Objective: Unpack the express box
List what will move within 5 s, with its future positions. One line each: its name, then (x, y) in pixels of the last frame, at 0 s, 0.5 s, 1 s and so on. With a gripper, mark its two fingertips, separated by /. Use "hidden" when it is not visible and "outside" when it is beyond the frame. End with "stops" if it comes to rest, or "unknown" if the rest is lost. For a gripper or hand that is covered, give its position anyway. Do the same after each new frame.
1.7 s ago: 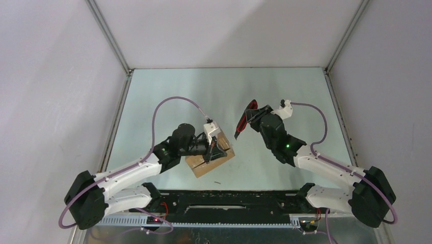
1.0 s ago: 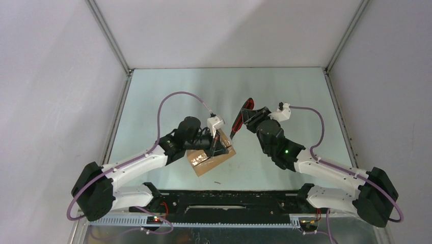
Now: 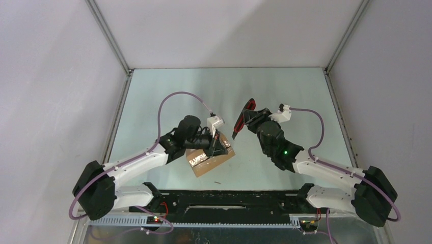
brown cardboard box: (210, 154) (210, 154) (210, 154) (209, 154) (207, 155) (205, 155) (201, 153) (199, 153) (197, 149) (203, 152) (205, 154)
red and black utility knife: (244, 118) (239, 122) (237, 124) (236, 124) (233, 126) (231, 127) (233, 125) (230, 127) (228, 134) stops
robot's left gripper: (228, 152)/(228, 152) (228, 152)/(228, 152) (228, 152)/(228, 152) (227, 150)/(227, 150) (223, 147)/(223, 147) (221, 147)/(221, 147) (217, 143)/(217, 143) (215, 144)/(215, 144) (212, 137)/(212, 137) (220, 148)/(220, 148) (222, 156)/(222, 156)
robot's right gripper: (246, 110)/(249, 113) (239, 114)/(243, 116) (240, 113)/(244, 115) (236, 117)/(240, 119) (237, 120)/(241, 122) (233, 122)/(237, 124) (237, 121)/(240, 123) (232, 123)/(236, 125) (240, 135)/(240, 135) (238, 130)/(247, 132) (222, 141)/(232, 137)

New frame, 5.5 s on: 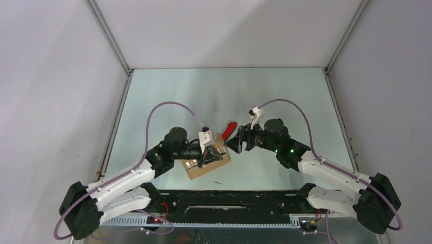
brown cardboard box: (206, 156) (206, 158) (206, 159) (206, 157) (205, 156) (202, 158) (201, 160) (197, 158) (191, 156) (190, 154) (193, 152)
robot's left gripper: (223, 158)/(223, 158) (221, 160)/(221, 160) (214, 144)/(221, 159) (182, 151)/(196, 146) (181, 156)/(190, 144) (185, 118)/(196, 109) (168, 154)/(177, 146) (181, 149)/(190, 142) (180, 120)/(192, 113) (178, 148)/(192, 144) (192, 174)/(206, 172)
robot's right gripper: (225, 143)/(235, 137) (221, 151)/(230, 145) (223, 151)/(233, 148) (223, 143)/(234, 140) (221, 141)/(227, 140) (210, 151)/(214, 150) (221, 151)/(226, 149) (214, 165)/(218, 163) (202, 153)/(208, 151) (202, 112)/(212, 108) (182, 129)/(188, 124)

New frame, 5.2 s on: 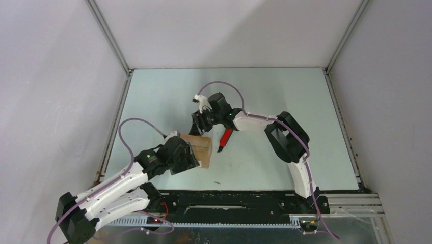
brown cardboard box: (194, 151) (196, 145) (196, 141) (196, 140) (194, 141) stops
red and black utility knife: (226, 136) (226, 136) (226, 136) (227, 137) (228, 124) (224, 110) (221, 108) (219, 112) (218, 121) (217, 131) (221, 124)
robot's left gripper: (185, 168)/(198, 163) (190, 156)/(203, 152) (191, 153)/(205, 149) (191, 155)/(205, 152) (197, 140)/(211, 138) (220, 132)/(229, 134) (230, 131)/(230, 129) (229, 127)/(227, 125) (220, 133)/(223, 133) (215, 145)/(219, 146) (219, 142)/(224, 144)
robot's right gripper: (190, 135)/(195, 130) (212, 115)/(222, 112) (230, 125)/(241, 124) (224, 129)/(234, 128) (231, 125)/(237, 125) (221, 94)/(223, 94) (220, 94)/(218, 94) (219, 98)/(216, 97) (221, 112)/(223, 110) (219, 116)/(220, 116) (224, 112)/(225, 112)

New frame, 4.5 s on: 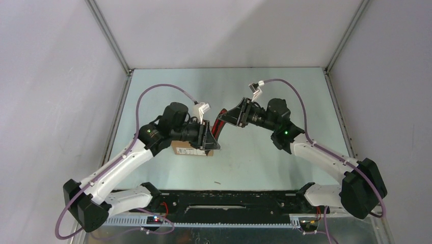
red and black utility knife: (217, 131) (221, 124) (225, 119) (231, 116) (237, 114) (239, 115) (242, 117) (243, 118) (243, 123) stops
robot's left gripper: (215, 145)/(219, 146) (219, 142)/(224, 144) (227, 140)/(227, 140) (229, 137)/(230, 137) (235, 135)/(235, 135) (238, 138)/(238, 137) (233, 136)/(238, 136) (183, 137)/(199, 135) (193, 132)/(205, 146) (200, 131)/(205, 148) (207, 131)/(211, 147)
robot's right gripper: (219, 116)/(220, 116) (224, 112)/(225, 112) (230, 104)/(230, 105) (228, 112)/(229, 112) (222, 117)/(224, 117) (224, 115)/(224, 115) (228, 114)/(229, 114) (232, 112)/(234, 113) (235, 115)/(236, 117) stops

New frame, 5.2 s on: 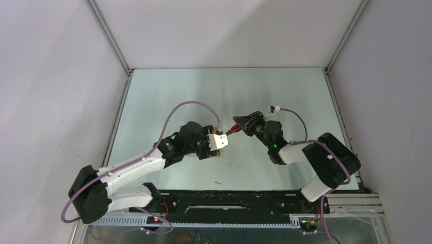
brown cardboard box: (200, 141) (201, 142) (201, 142) (201, 143) (200, 143) (200, 145) (199, 148) (199, 150) (198, 150) (196, 150) (194, 150)
red and black utility knife: (242, 123) (241, 123) (240, 123) (239, 124) (238, 124) (237, 124) (235, 125) (235, 126) (234, 125) (231, 125) (229, 124)
robot's right gripper: (235, 117)/(236, 118) (236, 114)/(237, 116) (235, 115)/(235, 117) (233, 115)/(233, 117) (232, 116)/(232, 118) (231, 117)/(231, 118) (228, 119)/(228, 121) (226, 122)/(227, 123) (225, 122)/(226, 124) (222, 125)/(223, 127) (220, 128)/(221, 129)

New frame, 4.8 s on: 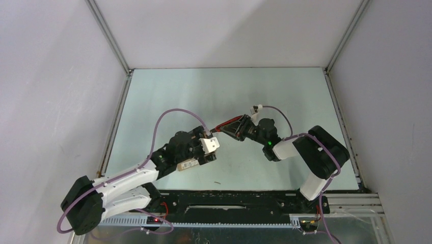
brown cardboard box: (194, 150) (195, 150) (196, 149) (193, 150) (191, 147) (184, 144) stops
red and black utility knife: (228, 124) (231, 125) (233, 126) (230, 126) (228, 125) (229, 127) (245, 135) (251, 146) stops
robot's left gripper: (205, 132)/(213, 151) (205, 135)/(212, 154) (206, 136)/(213, 156) (207, 135)/(213, 155) (203, 134)/(211, 153) (197, 130)/(206, 148) (200, 132)/(209, 150) (215, 99)/(229, 112) (225, 131)/(244, 130) (239, 139)/(257, 133) (243, 147)/(253, 143)
robot's right gripper: (221, 128)/(221, 129) (223, 129)/(223, 131) (226, 131)/(227, 132) (223, 131)/(224, 132) (222, 132)/(222, 133) (221, 152)/(222, 153) (232, 145)/(232, 145) (243, 137)/(252, 139) (269, 141)/(283, 148) (268, 139)/(284, 147) (261, 143)/(276, 147)

